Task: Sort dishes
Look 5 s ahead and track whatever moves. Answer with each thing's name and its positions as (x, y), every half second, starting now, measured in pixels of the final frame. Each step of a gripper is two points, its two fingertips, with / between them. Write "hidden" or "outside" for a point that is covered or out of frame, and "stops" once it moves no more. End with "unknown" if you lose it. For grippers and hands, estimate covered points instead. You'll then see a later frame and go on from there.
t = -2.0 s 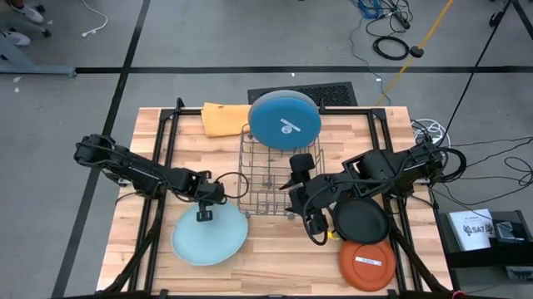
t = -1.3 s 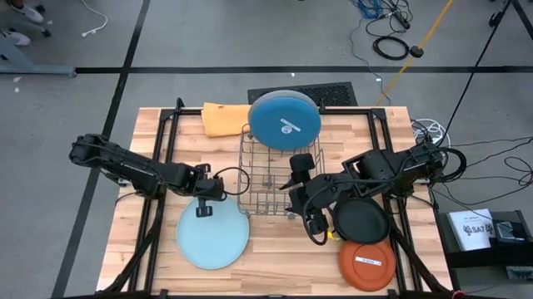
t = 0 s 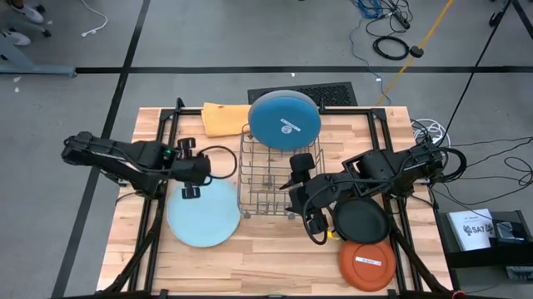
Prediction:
light blue plate: (203, 213) (203, 216) (204, 217) (204, 218) (204, 215) (205, 216) (206, 221) (206, 223) (203, 221) (199, 217) (195, 213)
robot's left gripper: (204, 167)/(204, 167) (211, 206)/(210, 209) (207, 248)/(206, 258) (204, 245)/(204, 255) (208, 242)/(208, 247) (207, 249)/(207, 249) (207, 253)/(207, 253) (200, 259)/(198, 270) (190, 252)/(189, 266) (189, 242)/(189, 255) (193, 245)/(193, 258)
robot's right gripper: (285, 208)/(280, 189) (285, 208)/(280, 189) (285, 208)/(280, 190) (283, 211)/(278, 192) (282, 212)/(276, 194) (282, 212)/(276, 194) (275, 222)/(268, 205) (269, 232)/(261, 216) (267, 233)/(260, 217) (261, 235)/(253, 219) (245, 246)/(235, 235)

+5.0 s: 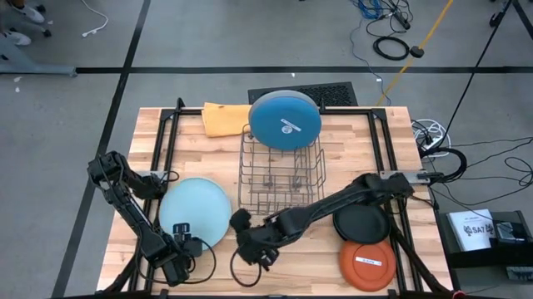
light blue plate: (195, 213) (197, 219) (193, 225) (196, 234) (194, 242) (221, 191) (263, 146) (276, 137) (279, 136) (281, 140) (281, 142)
robot's left gripper: (193, 245)/(193, 258) (199, 252)/(199, 265) (203, 259)/(201, 272) (198, 267)/(196, 281) (205, 285)/outside (175, 239)/(168, 264) (195, 226)/(192, 248) (227, 186)/(225, 204) (236, 153)/(235, 170) (247, 126)/(247, 141) (251, 129)/(249, 143)
robot's right gripper: (245, 246)/(235, 235) (231, 239)/(222, 232) (226, 229)/(221, 225) (226, 239)/(226, 239) (225, 250)/(224, 250) (239, 222)/(239, 222) (304, 156)/(304, 156) (298, 141)/(298, 141) (299, 137)/(299, 137) (299, 141)/(299, 140) (302, 142)/(302, 142)

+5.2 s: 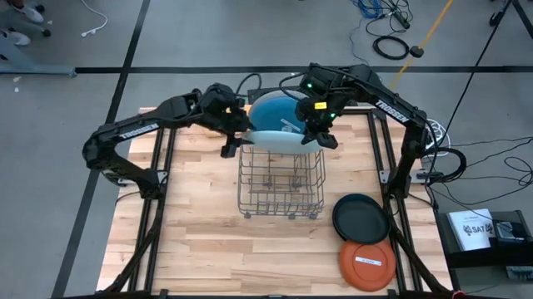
light blue plate: (281, 142) (280, 140) (283, 138) (285, 134) stops
robot's left gripper: (256, 130)/(253, 143) (257, 142)/(257, 142) (262, 146)/(262, 146) (263, 135)/(263, 136) (264, 136)/(264, 136) (264, 133)/(263, 135) (261, 119)/(260, 130) (248, 101)/(249, 113) (257, 131)/(257, 144) (263, 147)/(263, 159) (267, 158)/(265, 171)
robot's right gripper: (301, 143)/(301, 143) (301, 145)/(301, 143) (302, 144)/(300, 134) (305, 149)/(303, 136) (305, 149)/(303, 136) (305, 154)/(302, 141) (305, 161)/(302, 148) (312, 168)/(310, 156) (312, 202)/(312, 192) (334, 228)/(337, 212) (346, 249)/(351, 233)

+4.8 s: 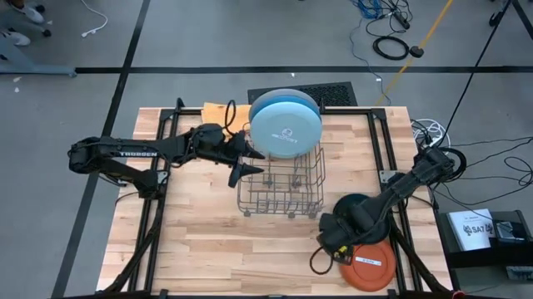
black plate: (361, 219) (360, 220) (359, 220) (359, 219) (353, 210) (334, 187) (308, 171) (287, 171) (280, 168) (278, 163) (278, 152)
robot's left gripper: (265, 158)/(264, 170) (267, 162)/(265, 174) (267, 165)/(265, 178) (267, 165)/(265, 178) (267, 165)/(265, 178) (267, 165)/(265, 177) (257, 149)/(255, 164) (257, 148)/(254, 163) (260, 156)/(255, 170) (256, 170)/(255, 171) (259, 162)/(258, 163)
robot's right gripper: (341, 246)/(345, 230) (348, 251)/(355, 237) (351, 245)/(355, 234) (352, 241)/(352, 240) (353, 233)/(353, 233) (337, 208)/(337, 208) (314, 203)/(314, 203) (305, 192)/(305, 192) (300, 187)/(300, 187) (296, 178)/(294, 170) (305, 178)/(301, 159)

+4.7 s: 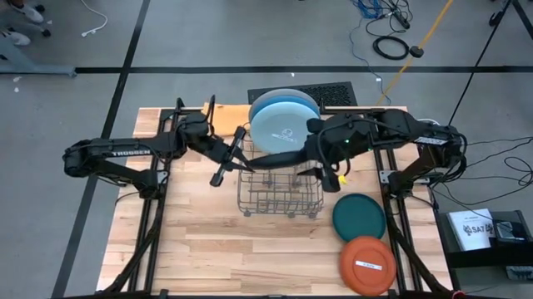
black plate: (278, 160) (278, 146) (279, 144) (282, 145) (281, 144) (280, 145) (278, 147) (275, 149) (273, 150) (272, 147) (282, 156)
robot's left gripper: (256, 166)/(256, 167) (263, 151)/(263, 151) (260, 151)/(260, 152) (265, 145)/(265, 145) (268, 142)/(266, 143) (271, 139)/(270, 141) (266, 147)/(263, 149) (264, 150)/(262, 151) (264, 149)/(262, 151) (264, 146)/(261, 148) (253, 133)/(250, 135)
robot's right gripper: (299, 179)/(296, 164) (311, 179)/(307, 161) (318, 174)/(315, 156) (315, 176)/(312, 157) (315, 176)/(312, 158) (304, 183)/(302, 165) (292, 165)/(292, 149) (287, 157)/(287, 145) (284, 159)/(285, 150) (290, 159)/(290, 159) (298, 170)/(298, 170)

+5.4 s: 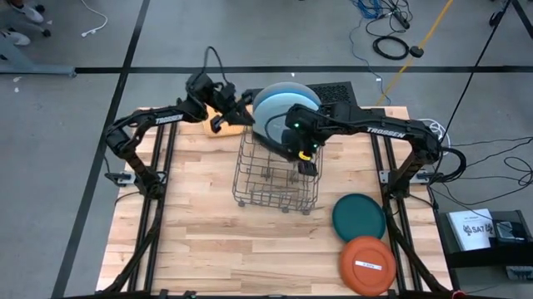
black plate: (277, 147) (284, 124) (298, 147) (290, 148) stops
robot's left gripper: (255, 125)/(252, 127) (232, 96)/(231, 100) (242, 108)/(240, 111) (259, 129)/(255, 137) (265, 135)/(260, 143) (265, 139)/(263, 141) (266, 139)/(266, 140) (265, 143)/(265, 143) (265, 147)/(265, 147) (267, 139)/(267, 140) (268, 136)/(267, 139)
robot's right gripper: (289, 160)/(289, 160) (300, 145)/(300, 144) (315, 169)/(315, 169) (308, 167)/(307, 166) (307, 161)/(307, 160) (306, 161)/(306, 160) (303, 151)/(301, 147) (303, 152)/(300, 142) (299, 153)/(298, 143) (297, 150)/(298, 140) (296, 148)/(298, 139)

